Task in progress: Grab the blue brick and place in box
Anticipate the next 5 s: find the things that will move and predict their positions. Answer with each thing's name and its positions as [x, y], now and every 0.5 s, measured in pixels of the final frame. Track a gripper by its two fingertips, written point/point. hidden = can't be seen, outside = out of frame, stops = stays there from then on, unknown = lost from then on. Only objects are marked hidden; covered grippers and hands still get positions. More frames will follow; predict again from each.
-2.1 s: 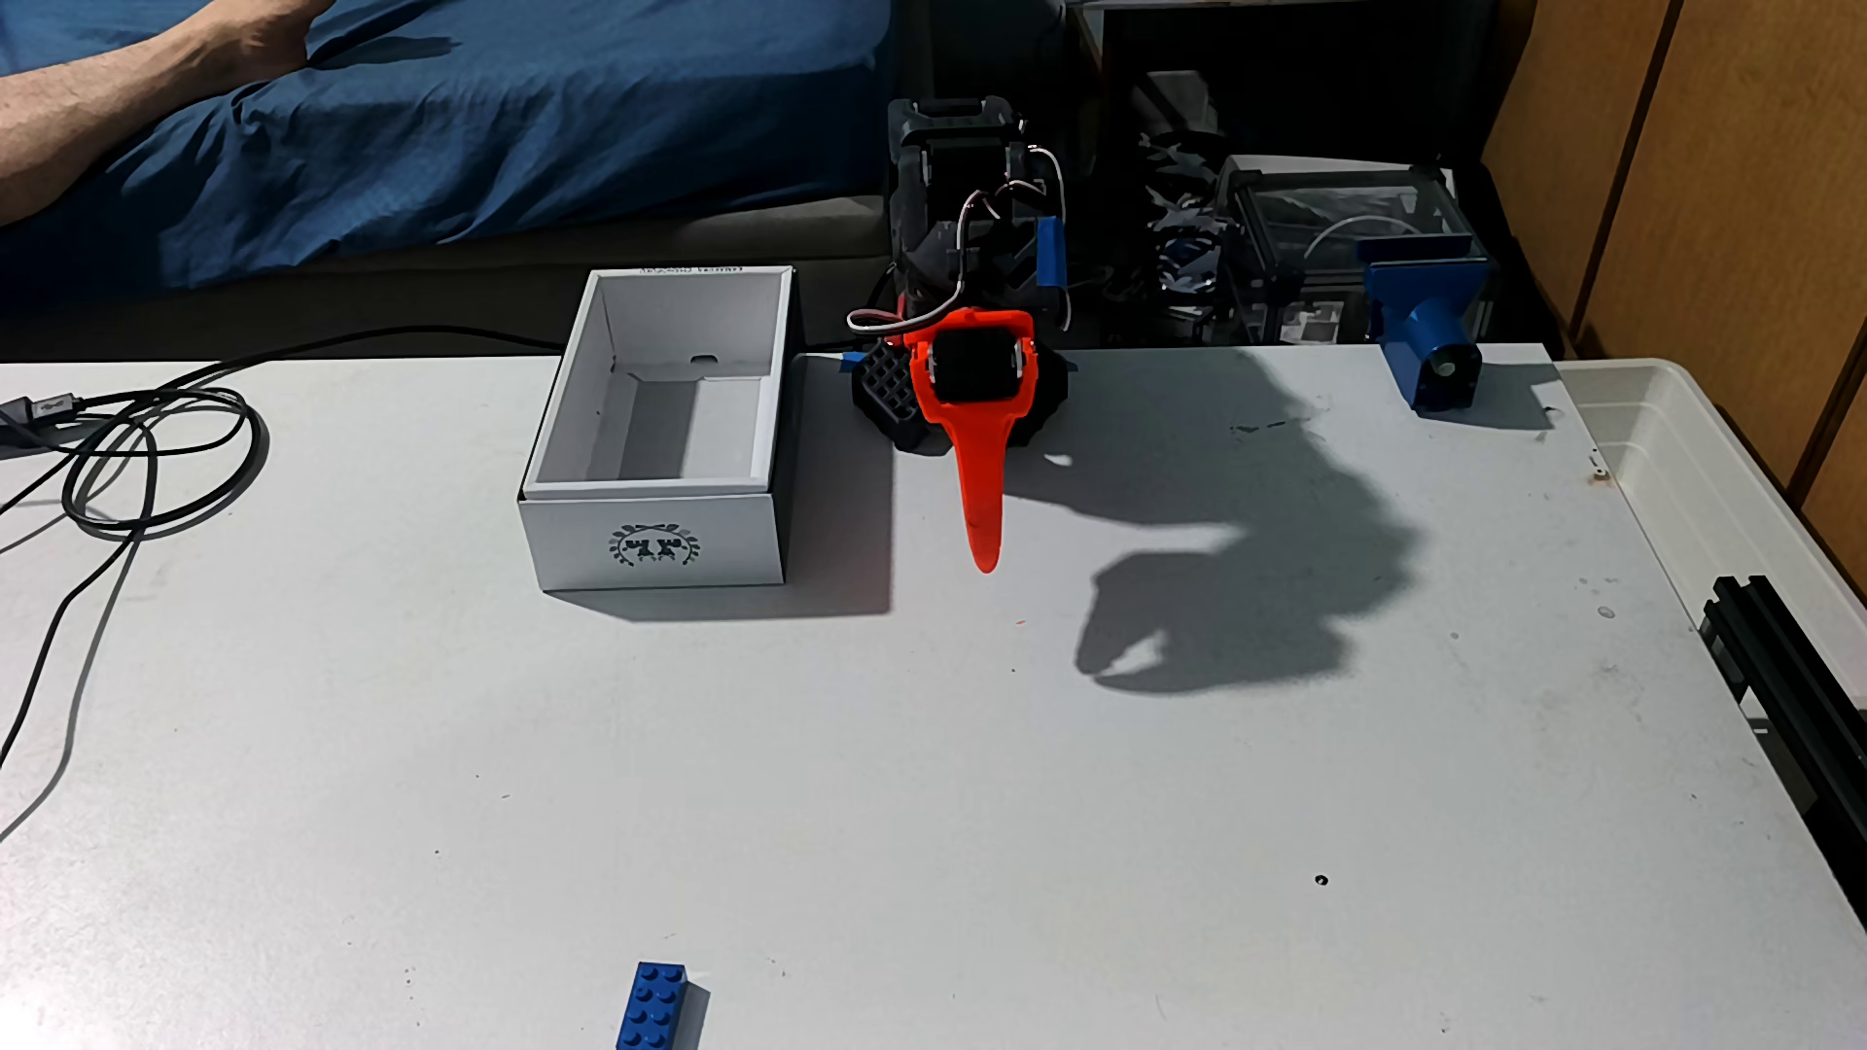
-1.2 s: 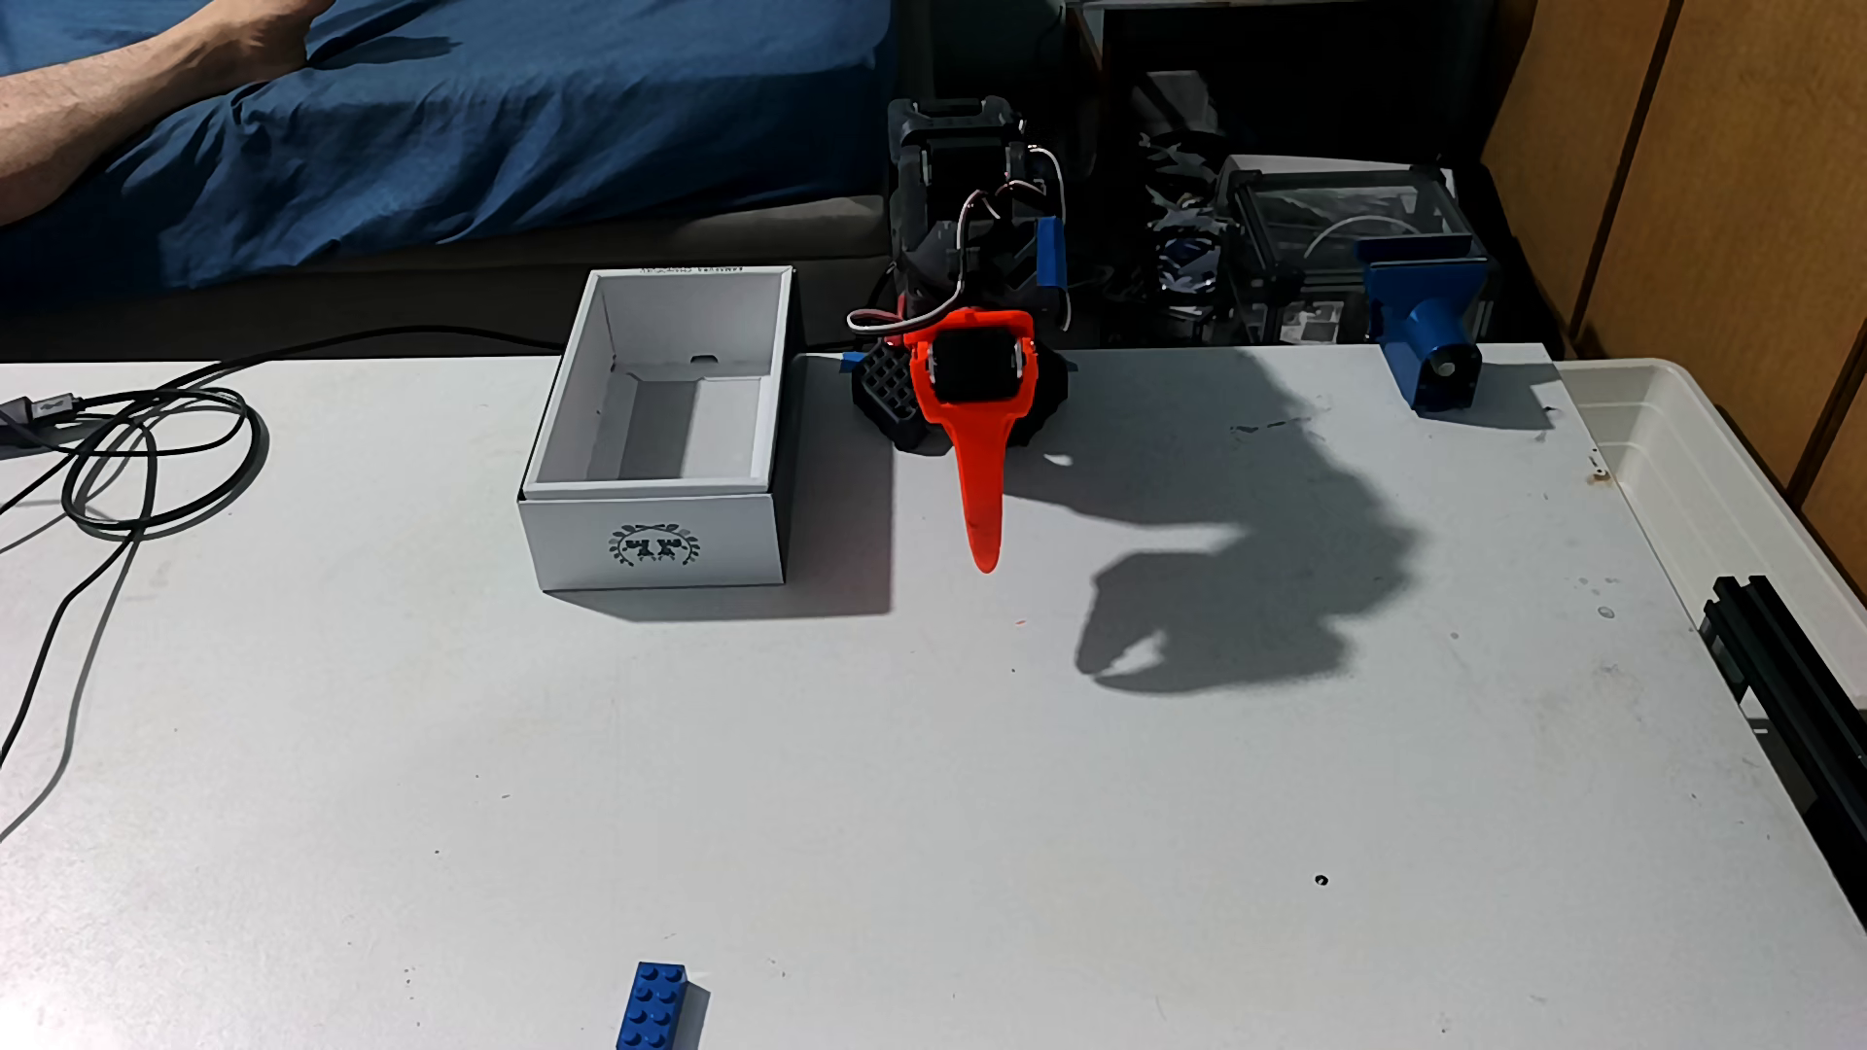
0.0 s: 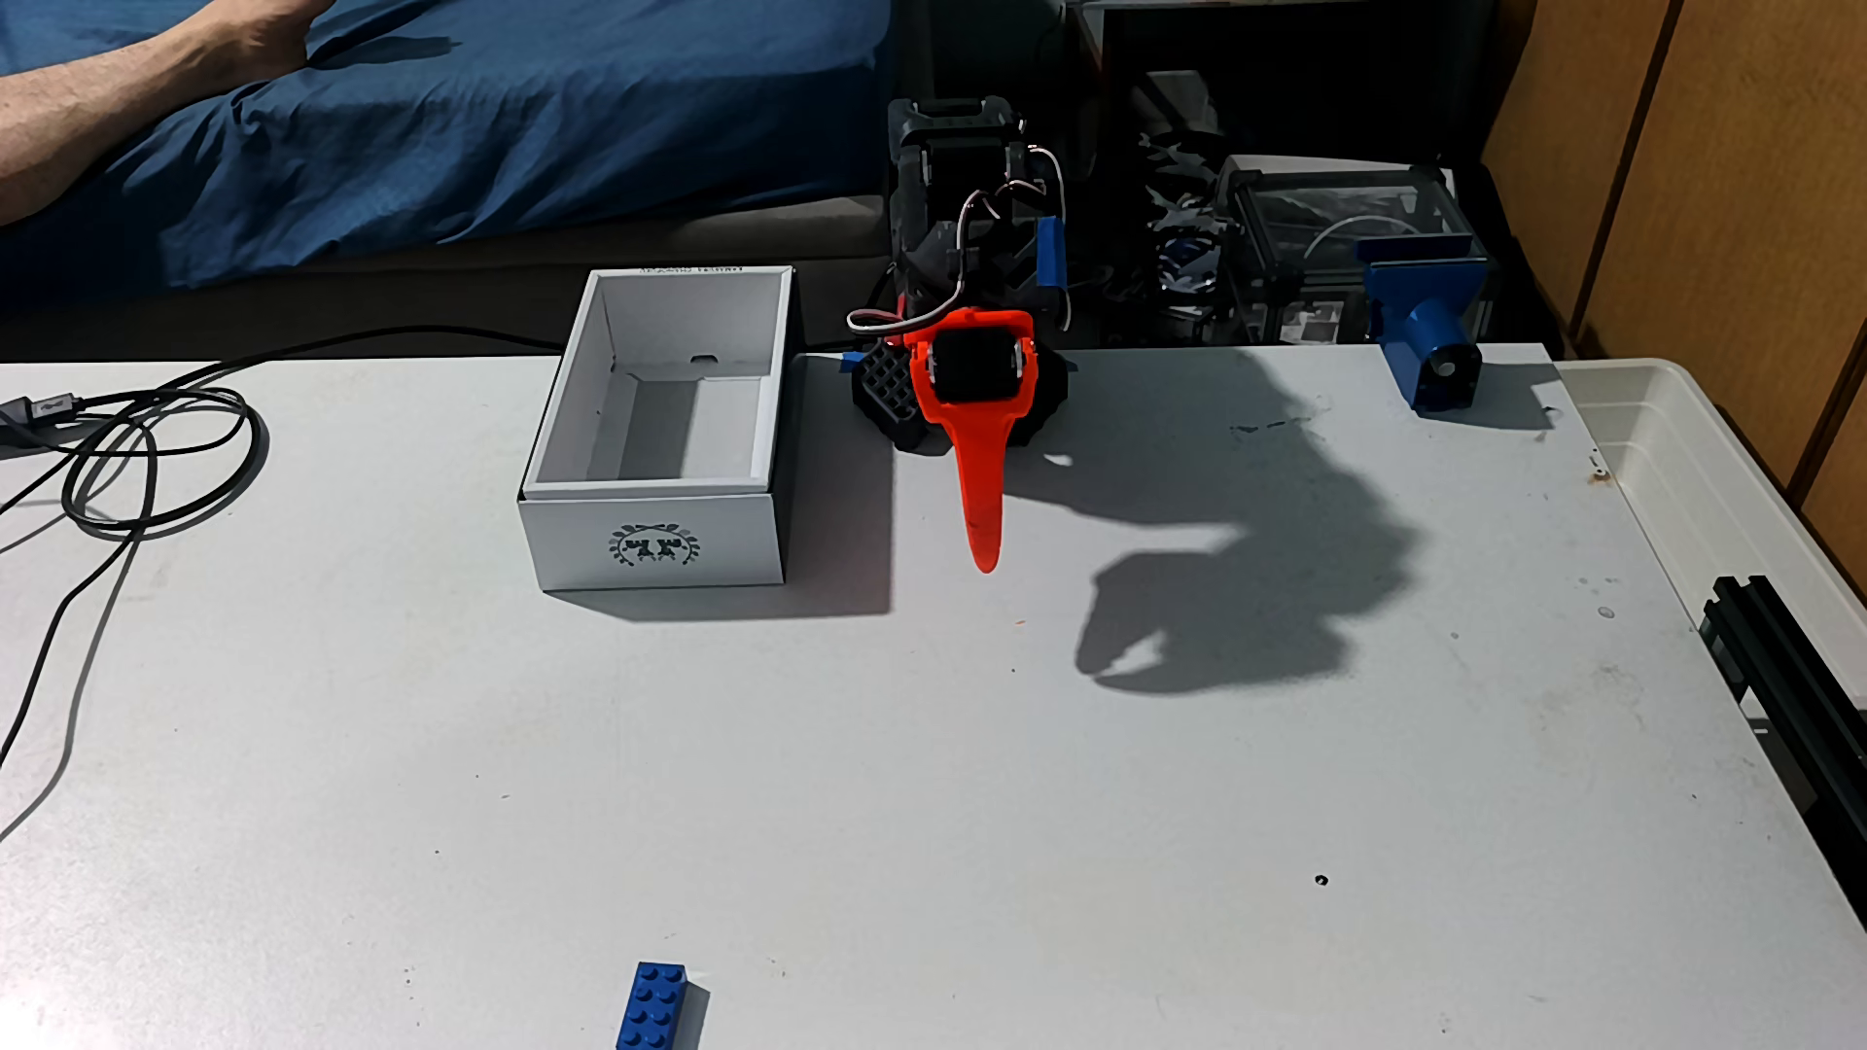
gripper: [989, 571]/[989, 571] [989, 571]/[989, 571] [989, 571]/[989, 571] [989, 571]/[989, 571] [989, 571]/[989, 571] [989, 571]/[989, 571] [989, 571]/[989, 571] [989, 571]/[989, 571] [989, 571]/[989, 571] [985, 573]/[985, 572] [769, 417]/[769, 417]

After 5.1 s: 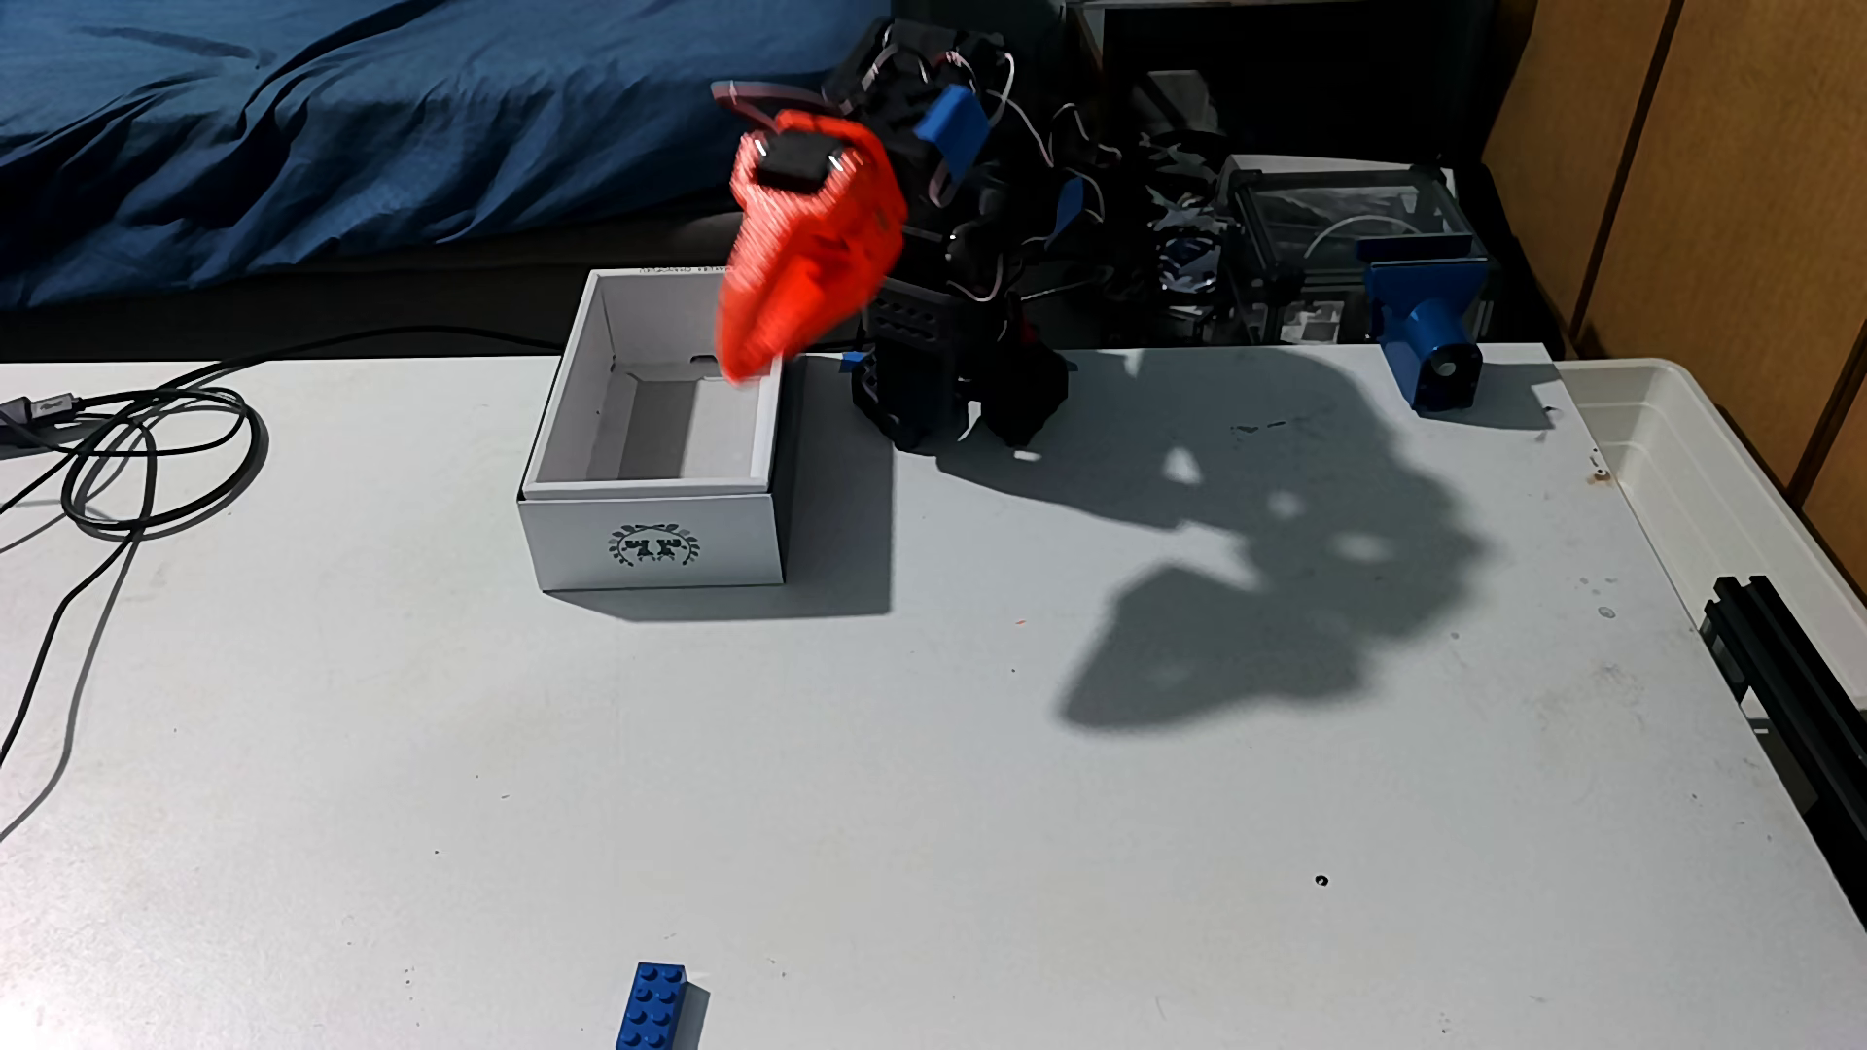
gripper: [719, 364]/[718, 363] [584, 222]/[583, 222] [409, 279]/[408, 278] [405, 400]/[405, 399] [538, 551]/[537, 551] [628, 614]/[627, 614] [588, 660]/[588, 659] [635, 790]/[567, 772] [645, 837]/[499, 803] [713, 926]/[528, 899] [733, 985]/[524, 960]

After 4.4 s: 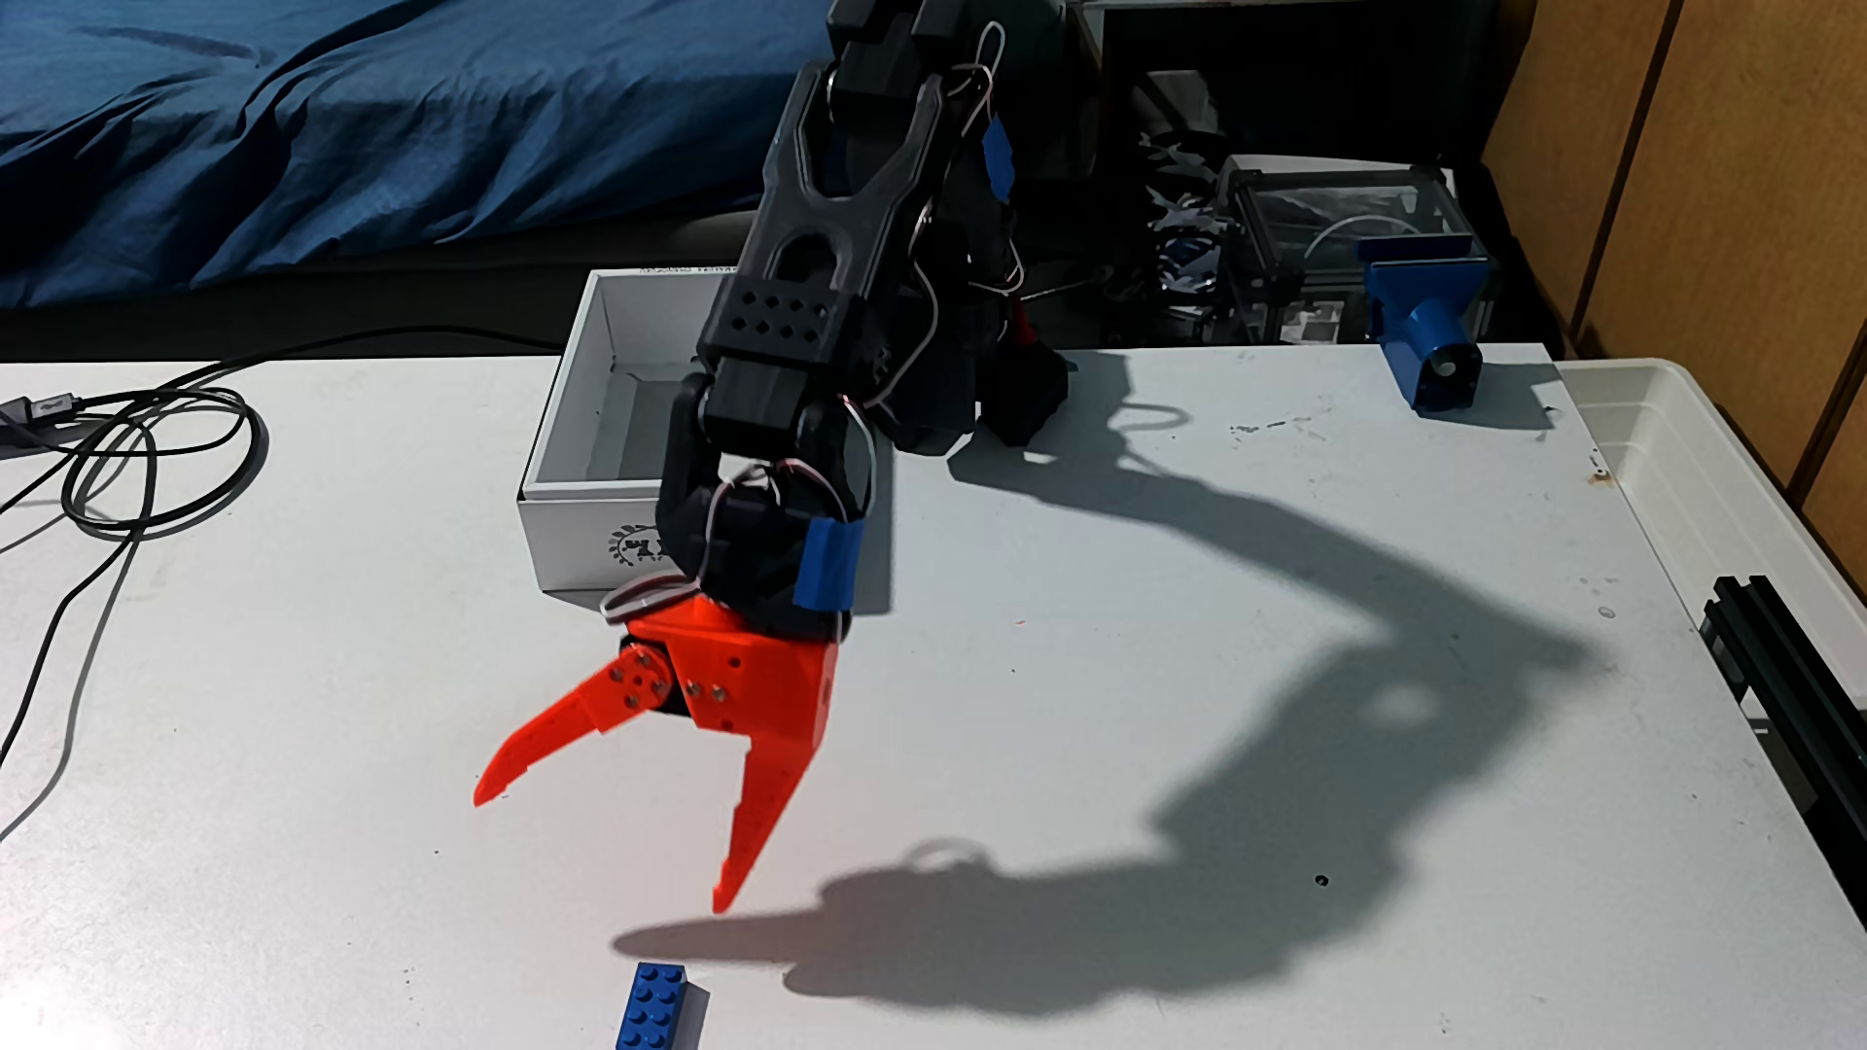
gripper: [705, 910]/[524, 882] [731, 977]/[524, 952] [755, 986]/[547, 966] [756, 1015]/[550, 996] [738, 1020]/[533, 998] [719, 1018]/[515, 992] [701, 1023]/[516, 998] [702, 1025]/[552, 1004] [708, 1021]/[571, 1003] [702, 1022]/[613, 1009] [691, 1015]/[662, 1011]

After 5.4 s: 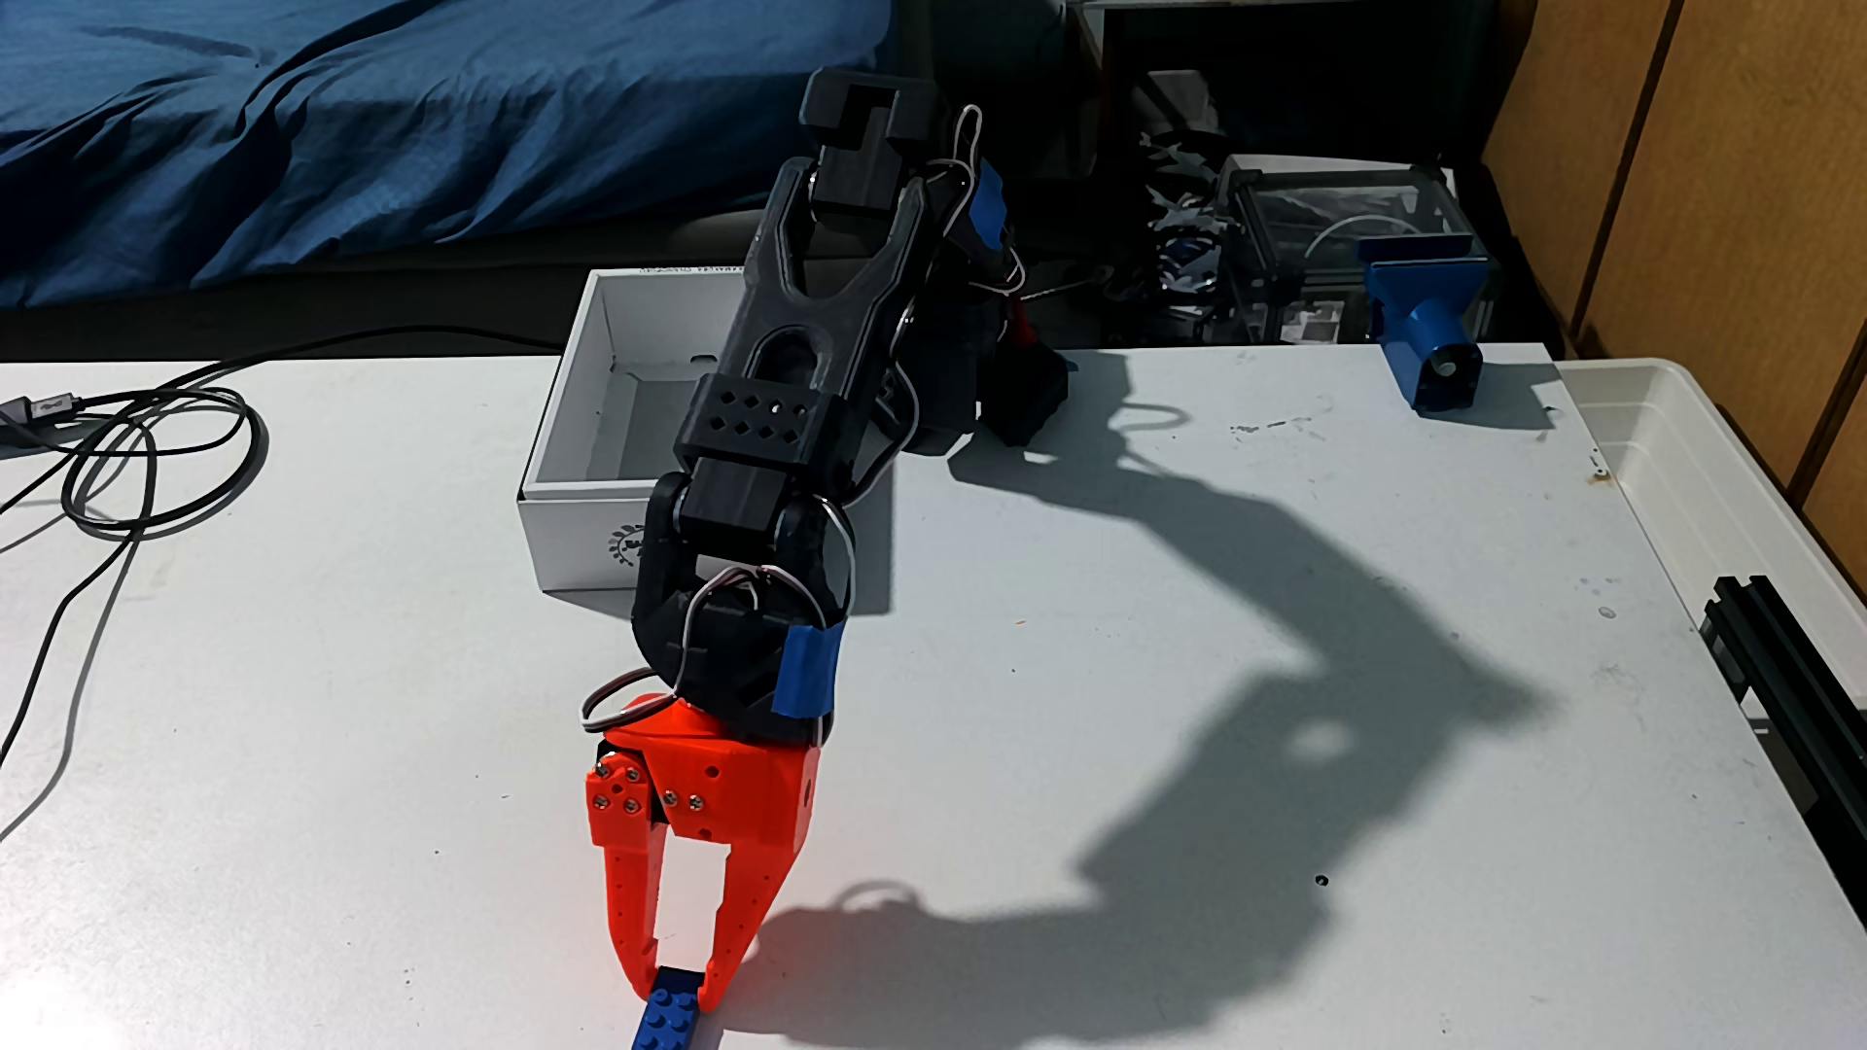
blue toy brick: [668, 1015] [650, 968] [597, 669] [568, 460] [631, 374] [694, 432] [729, 442] stops
gripper: [691, 1014]/[669, 1011] [677, 955]/[656, 951] [638, 653]/[617, 650] [577, 436]/[558, 435] [660, 345]/[643, 344] [677, 402]/[639, 398] [651, 356]/[575, 342] [835, 453]/[781, 458] [1048, 489]/[1035, 489] [1084, 420]/[1078, 397] [927, 514]/[910, 490]

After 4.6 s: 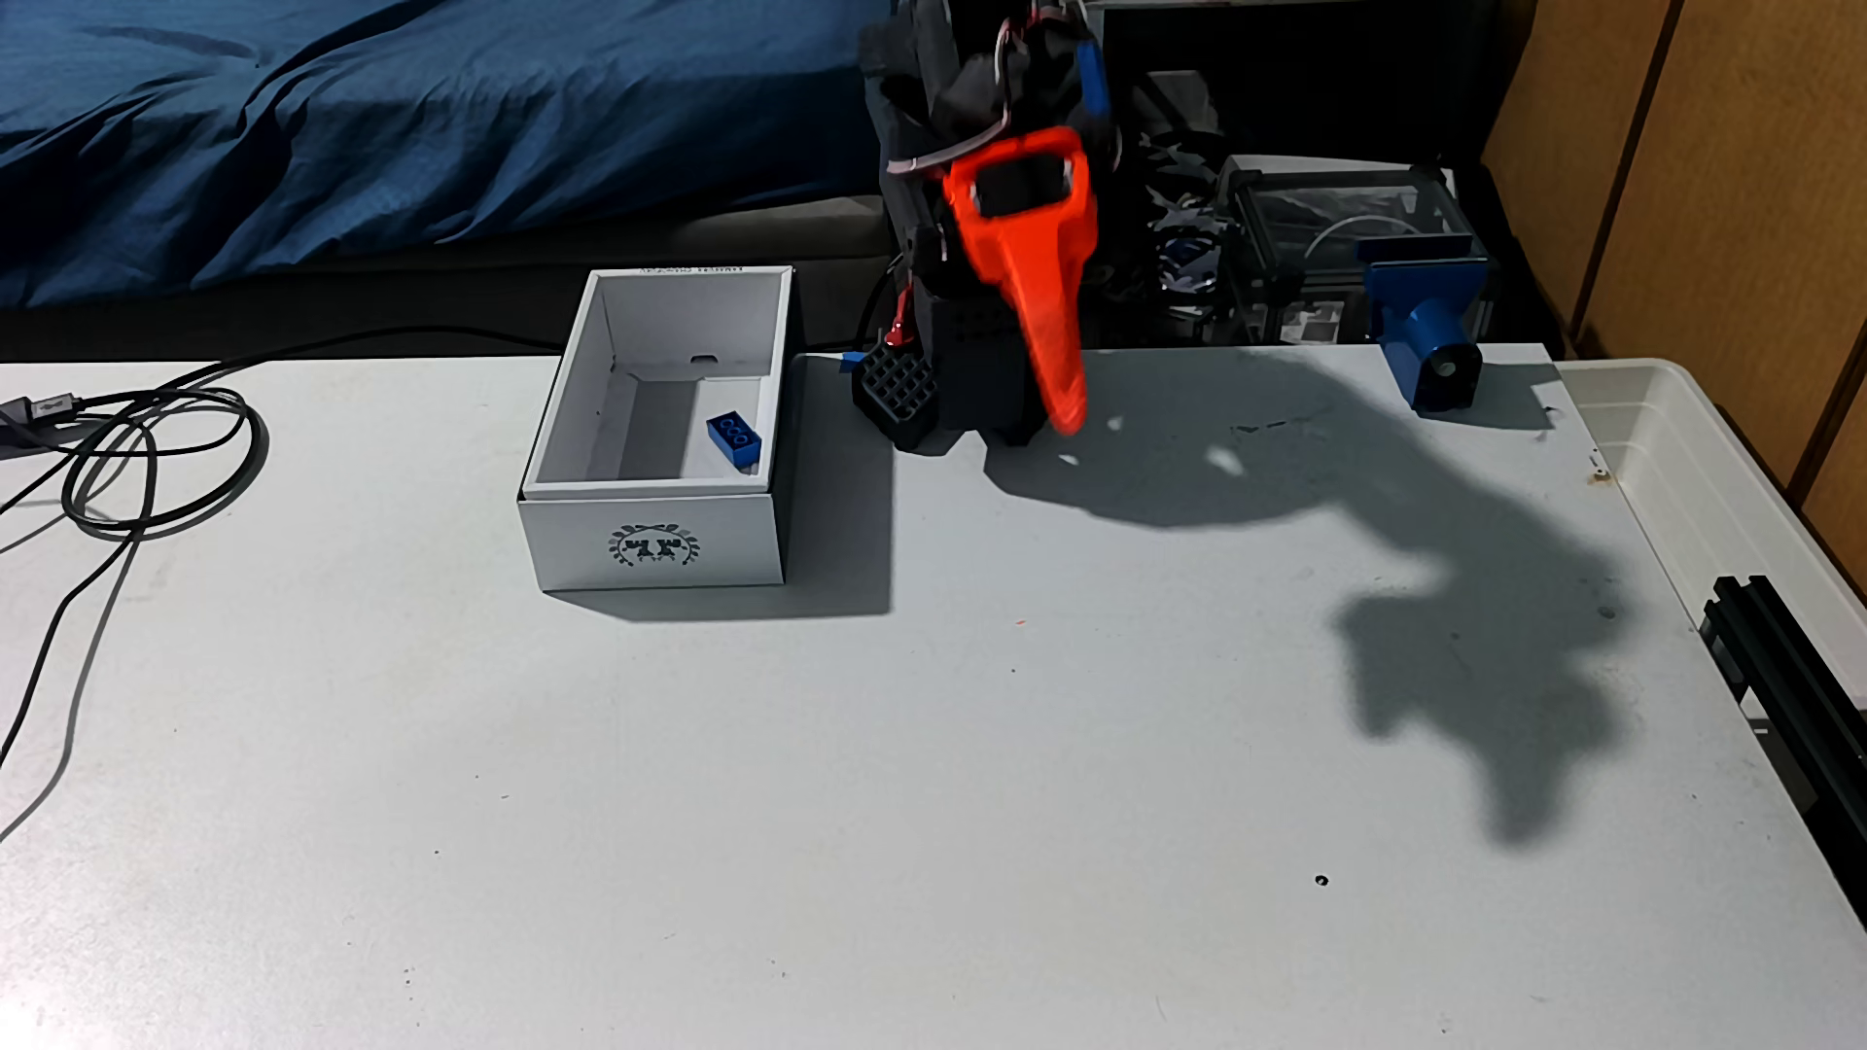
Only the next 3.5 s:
gripper: [1075, 439]/[1071, 416] [918, 527]/[899, 506] [906, 537]/[883, 505] [917, 515]/[895, 468] [974, 573]/[978, 566] stops

